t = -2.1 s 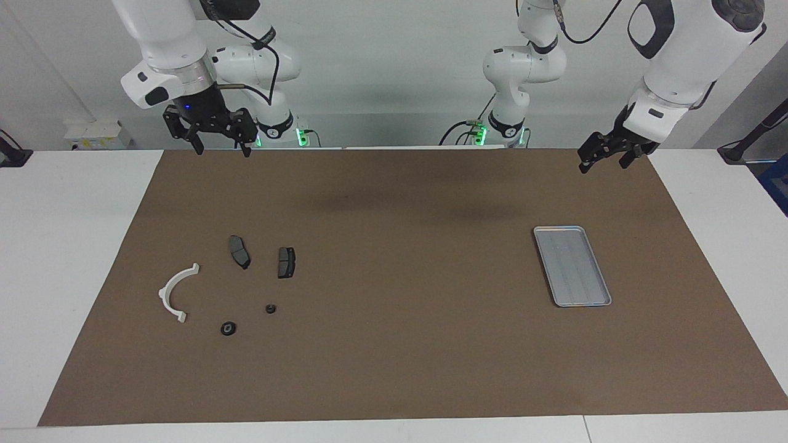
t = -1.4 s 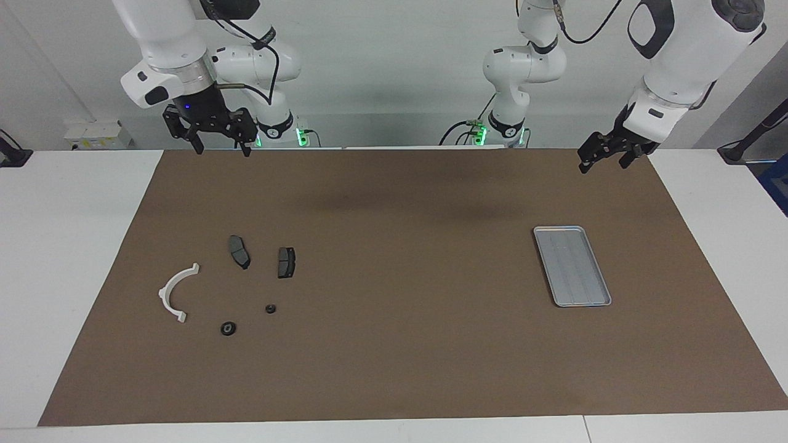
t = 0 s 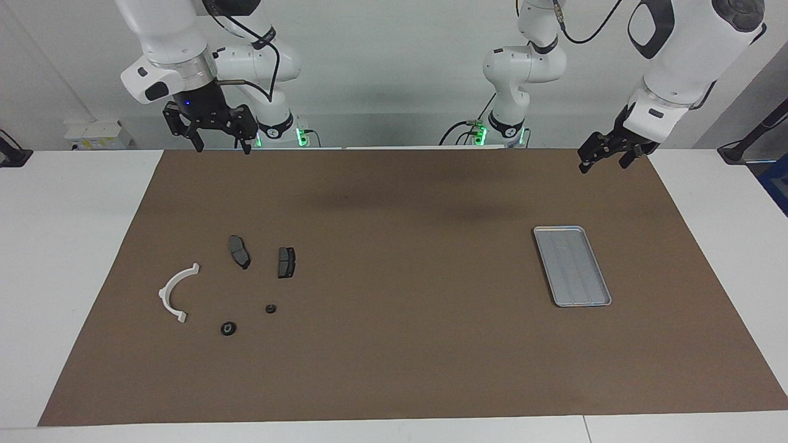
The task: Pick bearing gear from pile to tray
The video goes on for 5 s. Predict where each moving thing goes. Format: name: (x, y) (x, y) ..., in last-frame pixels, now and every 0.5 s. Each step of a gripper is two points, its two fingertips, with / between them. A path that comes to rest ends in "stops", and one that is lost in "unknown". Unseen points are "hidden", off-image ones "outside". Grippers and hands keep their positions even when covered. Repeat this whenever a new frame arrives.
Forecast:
small black bearing gear: (271, 309) (271, 309) (271, 309) (271, 309) (271, 309) (271, 309) (271, 309) (269, 305) (276, 268) (333, 227) (402, 225)
robot's right gripper: (202, 149)/(246, 151) (207, 166)/(249, 168) (228, 232)/(265, 238) (252, 280)/(284, 290) (254, 299)/(285, 311) (260, 304)/(285, 314) (265, 308)/(280, 314) (268, 309)/(276, 312) (252, 273)/(261, 276) (336, 209)/(345, 212) (403, 227)/(411, 231)

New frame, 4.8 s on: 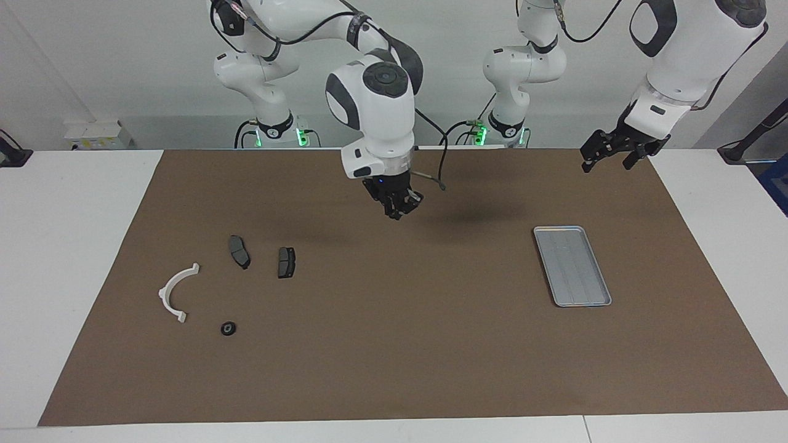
small black bearing gear: (394, 215) (414, 239) (415, 261) (416, 266) stops
robot's left gripper: (589, 169)/(627, 166) (588, 171)/(626, 168) (583, 173)/(618, 167) (570, 174)/(604, 167) (565, 172)/(600, 166) (558, 181)/(592, 174) (467, 226)/(499, 217) (429, 268)/(459, 258) (404, 262)/(434, 253) (402, 268)/(431, 258) (403, 269)/(426, 261)
robot's right gripper: (389, 214)/(397, 218) (410, 239)/(418, 242) (409, 262)/(416, 266) (414, 268)/(421, 272) (404, 264)/(419, 273) (328, 257)/(362, 273) (228, 284)/(263, 296) (218, 311)/(251, 323) (210, 319)/(242, 331) (207, 321)/(239, 332) (213, 325)/(235, 332)

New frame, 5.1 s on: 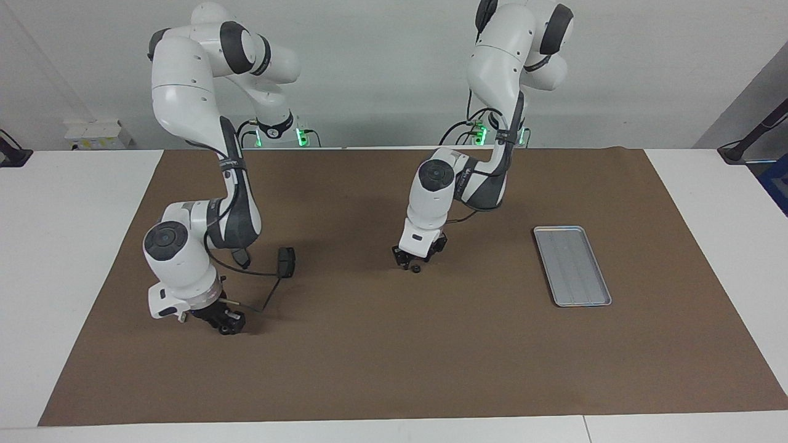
small black bearing gear: (416, 268) (429, 268) (528, 250) (593, 247) (575, 249) (570, 248) stops
large black bearing gear: (228, 329) (227, 326) (236, 299) (316, 239) (405, 213) (419, 228) (423, 239) stops
robot's left gripper: (405, 269)/(425, 262) (423, 267)/(428, 265) (523, 247)/(529, 245) (589, 243)/(594, 242) (571, 245)/(576, 244) (568, 244)/(573, 243) (565, 244)/(570, 243) (563, 244)/(568, 244) (550, 242)/(574, 240) (487, 235)/(517, 228) (433, 234)/(462, 224)
robot's right gripper: (216, 326)/(233, 332) (219, 325)/(231, 330) (228, 297)/(242, 300) (310, 237)/(325, 241) (401, 212)/(413, 217) (420, 222)/(431, 227) (418, 240)/(429, 245) (412, 240)/(430, 249) (361, 252)/(392, 268) (269, 266)/(310, 270) (212, 272)/(255, 271)

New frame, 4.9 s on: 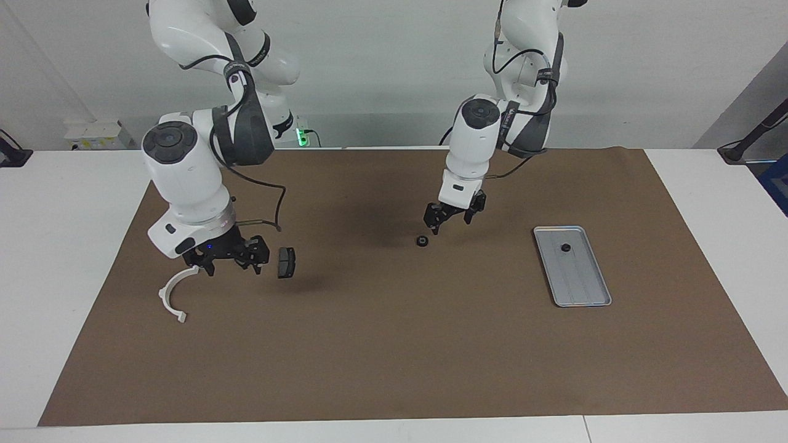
large black bearing gear: (422, 241) (422, 241) (422, 241) (422, 241) (424, 241) (470, 246) (558, 248) (580, 260) (574, 267) stops
robot's left gripper: (437, 234)/(466, 224) (419, 241)/(448, 231) (411, 242)/(438, 231) (411, 241)/(436, 231) (418, 241)/(430, 237) (445, 249)/(455, 244) (560, 243)/(571, 240) (574, 258)/(584, 257) (568, 264)/(578, 262) (565, 267)/(577, 264) (565, 259)/(596, 254)
robot's right gripper: (214, 272)/(257, 271) (213, 270)/(257, 269) (202, 251)/(247, 248) (181, 197)/(227, 195) (182, 177)/(227, 175) (185, 173)/(230, 171) (185, 168)/(230, 167) (186, 162)/(231, 160) stops

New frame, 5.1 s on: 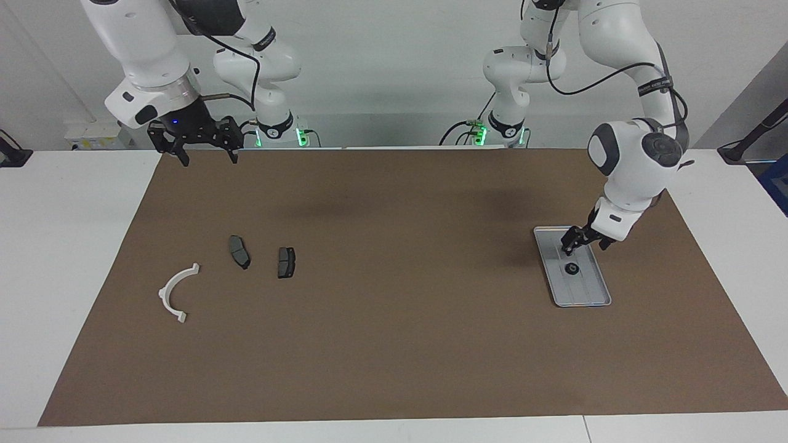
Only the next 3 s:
robot's left gripper: (571, 252)/(603, 246) (581, 190)/(614, 183) (588, 176)/(623, 169) (584, 187)/(620, 181) (579, 181)/(616, 176) stops

